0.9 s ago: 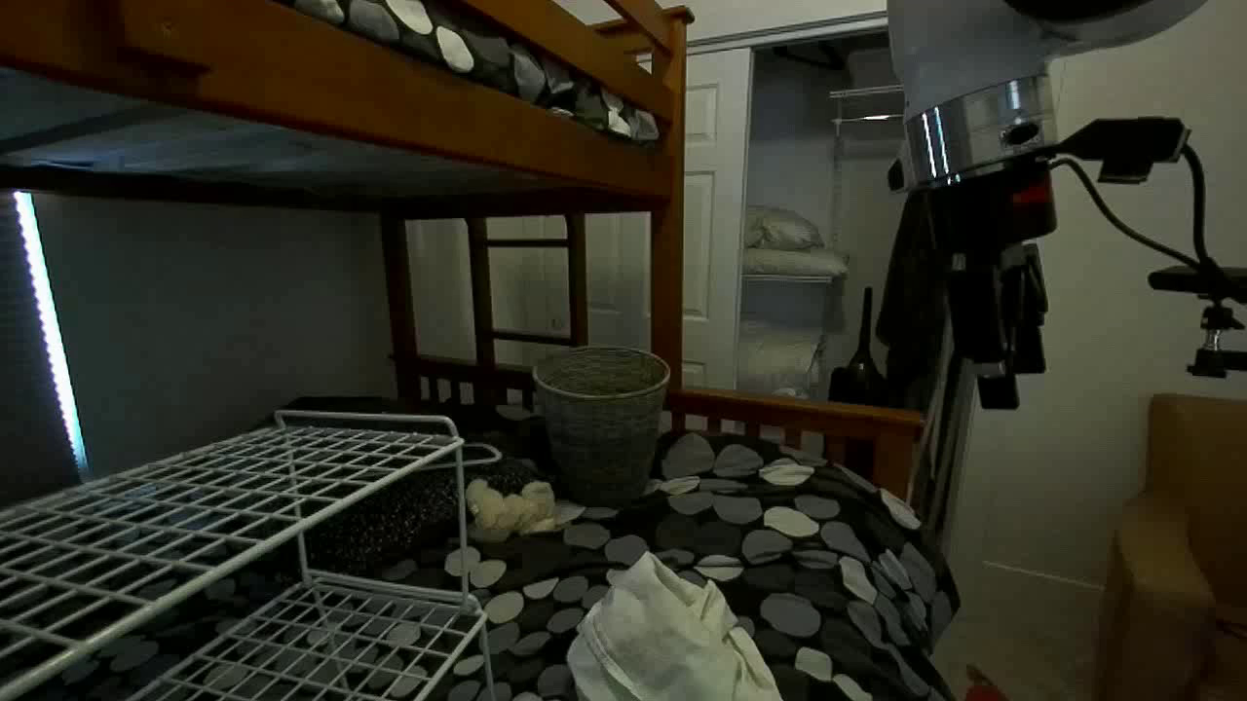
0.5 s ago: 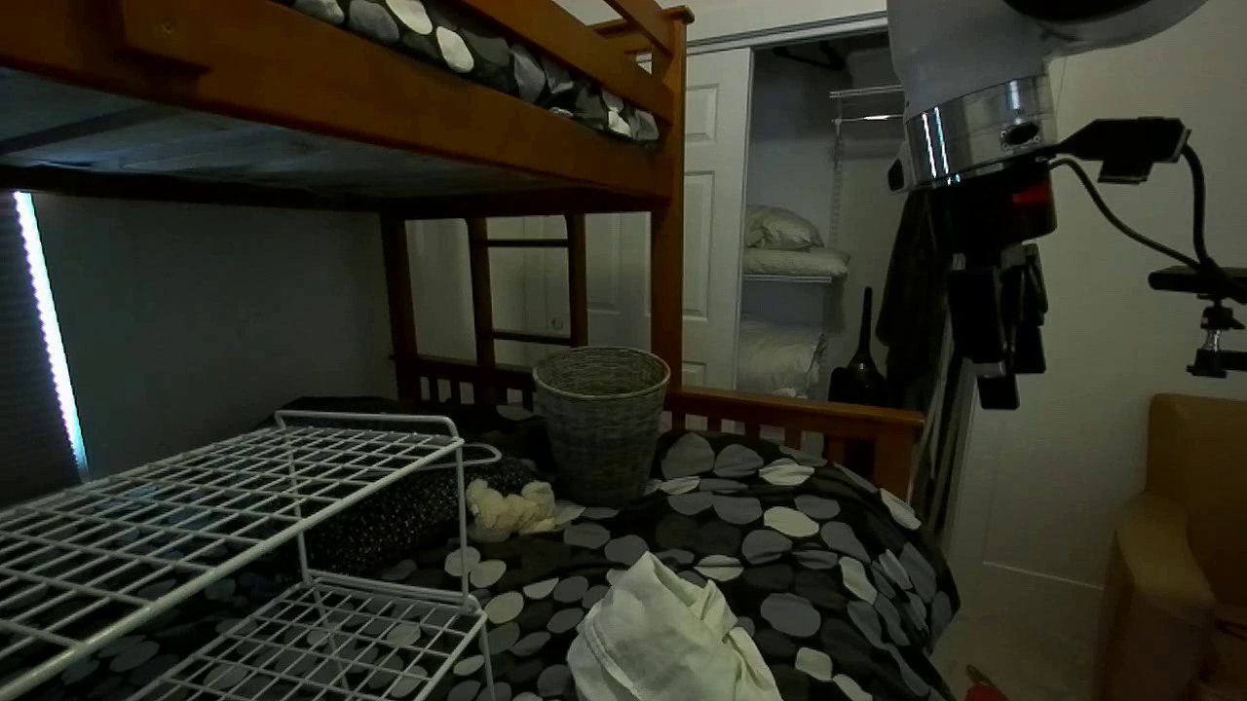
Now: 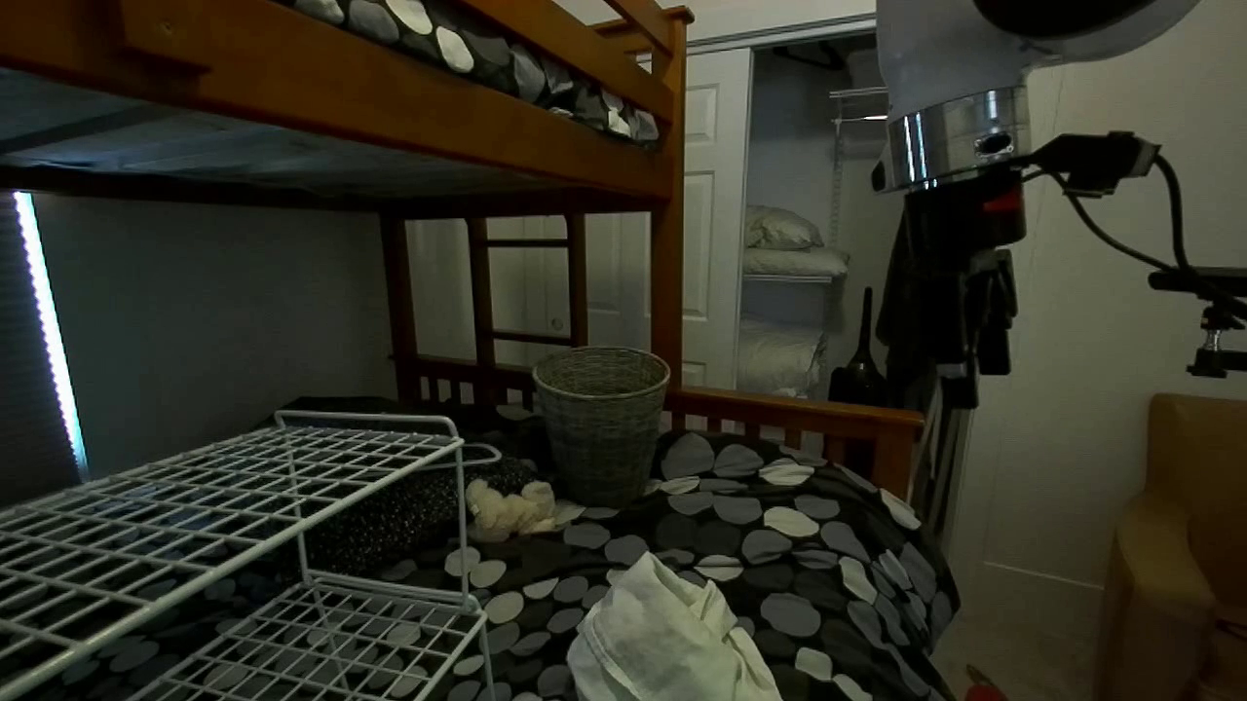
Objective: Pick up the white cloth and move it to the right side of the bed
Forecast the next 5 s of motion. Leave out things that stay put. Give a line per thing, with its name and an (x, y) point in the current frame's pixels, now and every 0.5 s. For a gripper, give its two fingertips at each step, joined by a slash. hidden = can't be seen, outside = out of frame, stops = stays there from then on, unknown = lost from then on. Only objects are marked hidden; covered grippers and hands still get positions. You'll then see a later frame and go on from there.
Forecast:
white cloth: (668, 643) (668, 643) (668, 643) (668, 643) (668, 643) (668, 643) (668, 643) (668, 643) (668, 631) (667, 618) (666, 606)
gripper: (994, 374)/(964, 405) (905, 446)/(852, 471) (815, 509)/(750, 515) (795, 559)/(729, 558) (793, 573)/(730, 572) (779, 576)/(715, 569) (763, 597)/(700, 583) (745, 615)/(695, 601) (720, 614)/(706, 610) (700, 569)/(697, 569) (675, 461)/(672, 461)

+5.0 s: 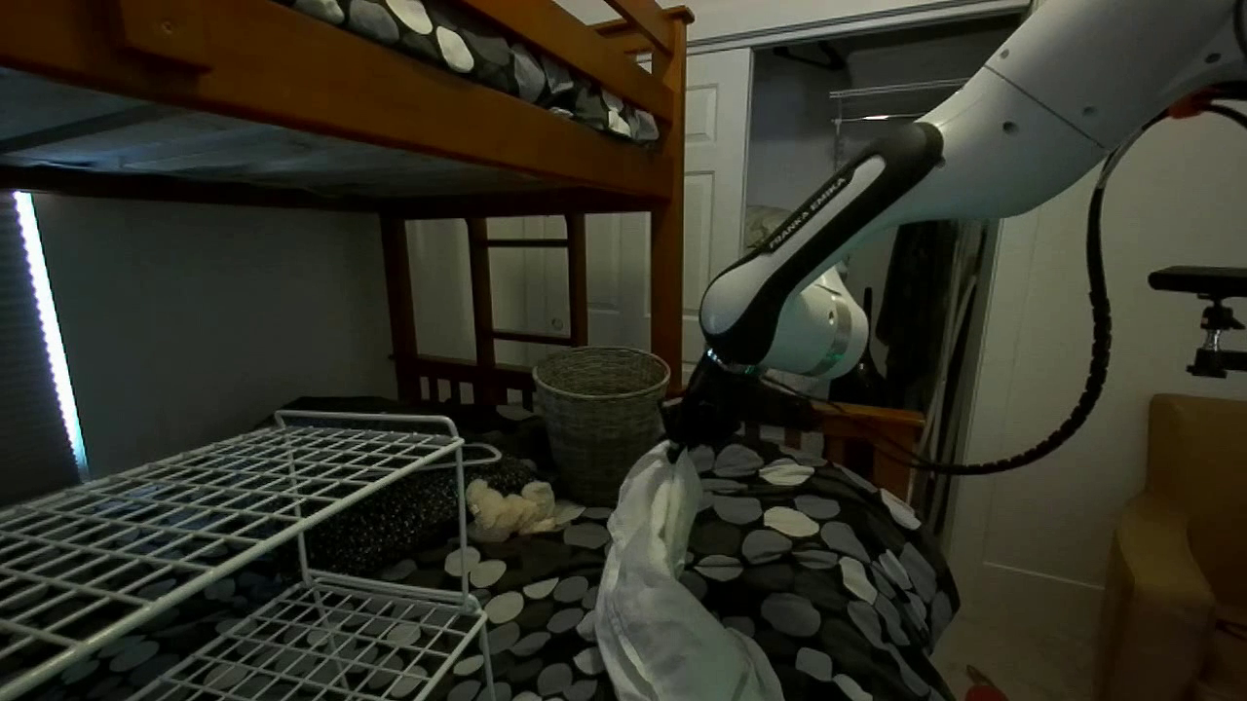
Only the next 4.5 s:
white cloth: (666, 606) (680, 572) (674, 563) (708, 488) (735, 493) (740, 513) (740, 526) stops
gripper: (675, 461)/(672, 461) (660, 398)/(658, 397) (664, 388)/(662, 388) (742, 335)/(740, 335) (748, 315)/(746, 316) (740, 359)/(738, 359) (772, 393)/(770, 394) (772, 410)/(747, 420) (703, 426)/(660, 434) (684, 470)/(637, 467)

